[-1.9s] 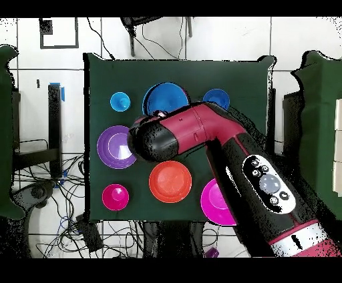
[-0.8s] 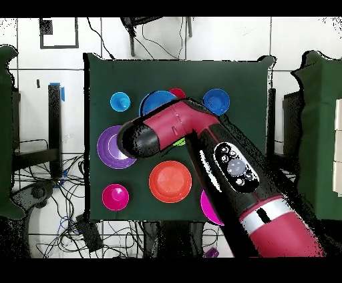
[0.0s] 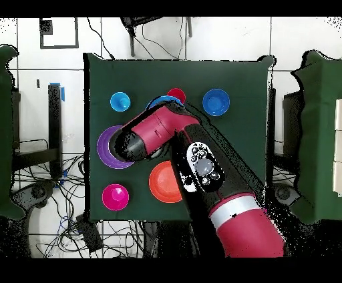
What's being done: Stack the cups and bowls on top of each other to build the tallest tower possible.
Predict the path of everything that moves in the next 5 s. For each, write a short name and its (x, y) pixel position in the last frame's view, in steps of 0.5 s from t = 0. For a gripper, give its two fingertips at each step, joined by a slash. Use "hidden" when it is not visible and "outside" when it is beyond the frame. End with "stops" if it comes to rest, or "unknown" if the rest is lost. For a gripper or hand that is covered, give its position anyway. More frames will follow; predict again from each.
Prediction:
large blue bowl: (167, 116) (174, 117) (182, 120) (187, 127) (192, 132) (196, 135) (195, 137) (184, 132) (175, 130) (178, 134) (184, 136)
gripper: (156, 134)/(156, 134) (161, 134)/(161, 134) (170, 138)/(170, 138) (176, 144)/(176, 144) (175, 147)/(175, 147) (179, 146)/(179, 146) (179, 148)/(179, 148) (171, 147)/(171, 147) (160, 145)/(160, 145) (165, 150)/(165, 150) (171, 152)/(171, 152)

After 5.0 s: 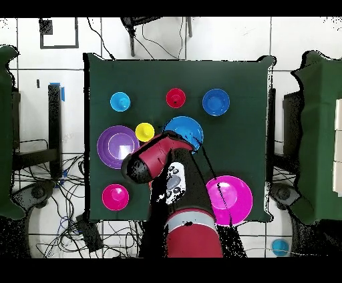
large blue bowl: (184, 136) (187, 140) (181, 132) (179, 128) stops
gripper: (171, 152)/(171, 152) (170, 151)/(170, 151) (167, 146)/(167, 146) (165, 142)/(165, 142) (164, 141)/(164, 141) (163, 143)/(166, 139) (163, 147)/(170, 140) (163, 146)/(169, 139) (161, 140)/(168, 134) (162, 138)/(170, 132) (165, 134)/(174, 128)

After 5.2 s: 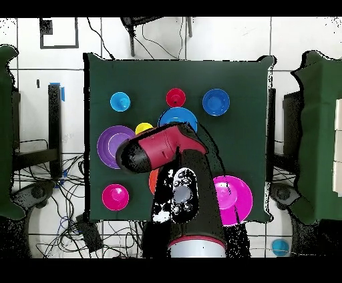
gripper: (164, 133)/(173, 127) (161, 126)/(171, 121) (172, 122)/(182, 117) (178, 117)/(189, 112) (176, 106)/(187, 102) (175, 97)/(187, 93) (179, 91)/(190, 86) (180, 90)/(191, 86) (178, 95)/(189, 91) (176, 99)/(186, 95) (175, 98)/(184, 94)

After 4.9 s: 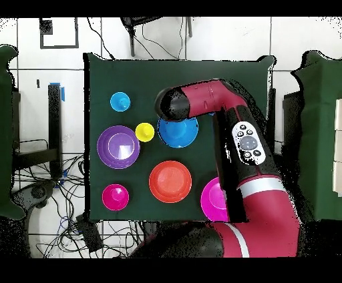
small red cup: hidden hidden hidden hidden hidden hidden hidden hidden (182, 91) (199, 89) (195, 94)
gripper: (175, 98)/(185, 94) (174, 97)/(183, 93) (174, 96)/(184, 92) (176, 94)/(185, 90) (176, 93)/(185, 89) (174, 92)/(183, 88) (180, 89)/(180, 89) (182, 90)/(182, 90) (192, 90)/(192, 90) (213, 86)/(213, 86) (204, 90)/(204, 90)

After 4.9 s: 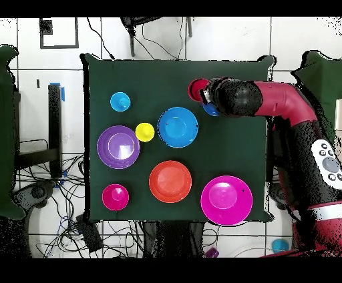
small red cup: (199, 90) (185, 103) (178, 113) (178, 118) (178, 118) (177, 118) (177, 118) (176, 119) (173, 121) (174, 121) (176, 119)
gripper: (208, 88)/(208, 88) (191, 99)/(191, 99) (184, 111)/(184, 111) (185, 115)/(185, 115) (185, 115)/(185, 115) (185, 115)/(185, 115) (185, 115)/(185, 115) (184, 116)/(184, 116) (180, 118)/(180, 118) (180, 118)/(180, 118) (185, 115)/(185, 115)

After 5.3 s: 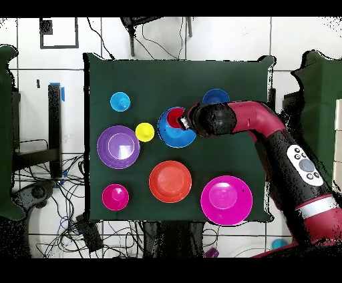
large blue bowl: (178, 127) (178, 127) (178, 127) (178, 127) (177, 127) (176, 126) stops
small red cup: (177, 117) (175, 119) (172, 122) (171, 123) (171, 123) (170, 122) (169, 120) (167, 118) (169, 118) (174, 118) (178, 117)
gripper: (184, 115)/(184, 115) (182, 116)/(182, 116) (178, 119)/(178, 119) (177, 121)/(177, 121) (176, 121)/(176, 121) (176, 120)/(176, 120) (175, 117)/(175, 117) (172, 115)/(172, 115) (176, 116)/(176, 116) (183, 116)/(183, 116) (186, 114)/(186, 114)

